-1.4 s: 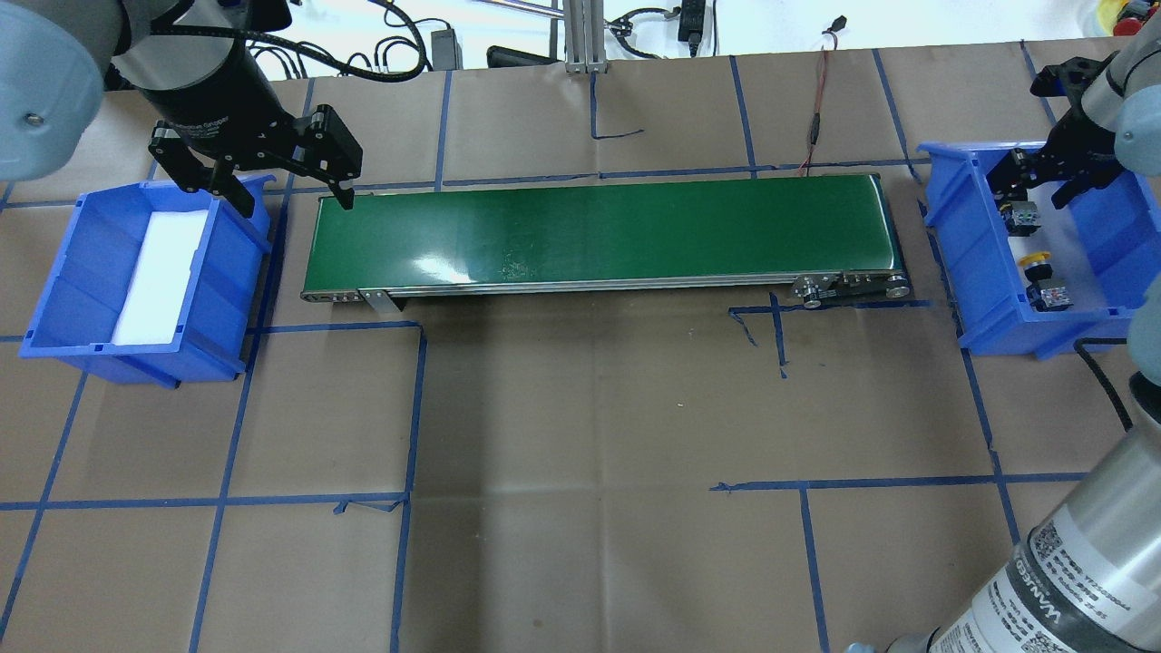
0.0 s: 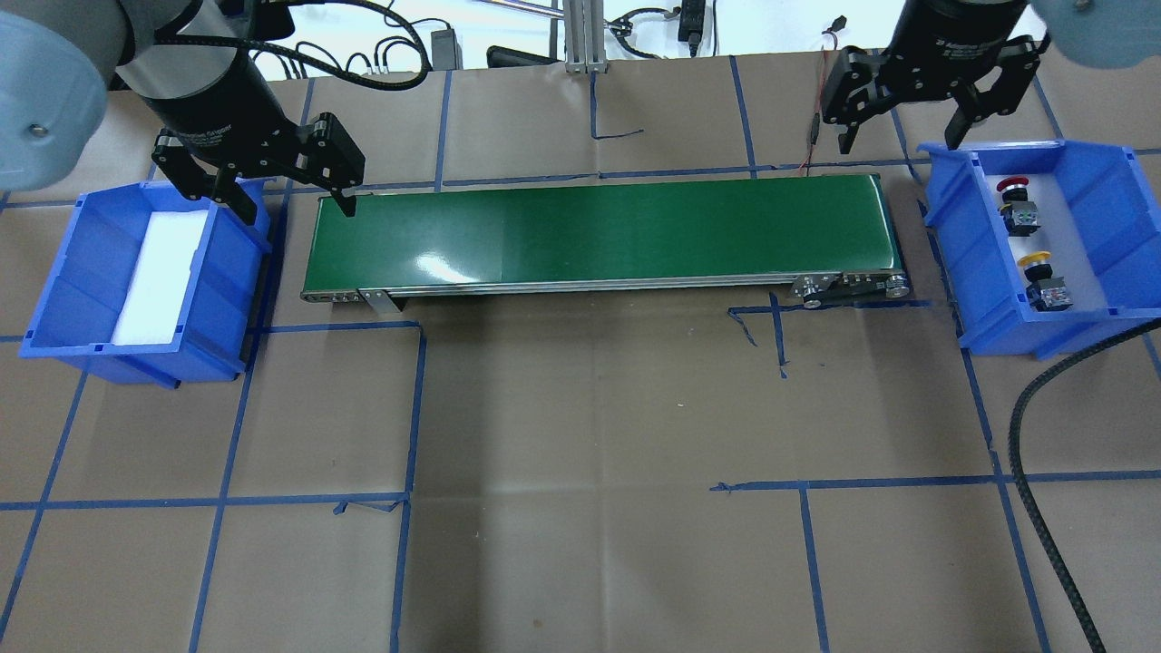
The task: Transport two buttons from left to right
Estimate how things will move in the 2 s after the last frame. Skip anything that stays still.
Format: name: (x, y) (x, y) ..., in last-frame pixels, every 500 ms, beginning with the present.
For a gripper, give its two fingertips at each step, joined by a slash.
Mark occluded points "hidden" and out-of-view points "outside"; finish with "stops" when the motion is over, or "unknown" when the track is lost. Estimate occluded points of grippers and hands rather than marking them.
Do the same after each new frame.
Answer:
robot's right gripper: (852, 145)/(950, 141) (782, 198)/(880, 194) (763, 221)/(859, 220) (755, 219)/(849, 216) (755, 220)/(849, 216)

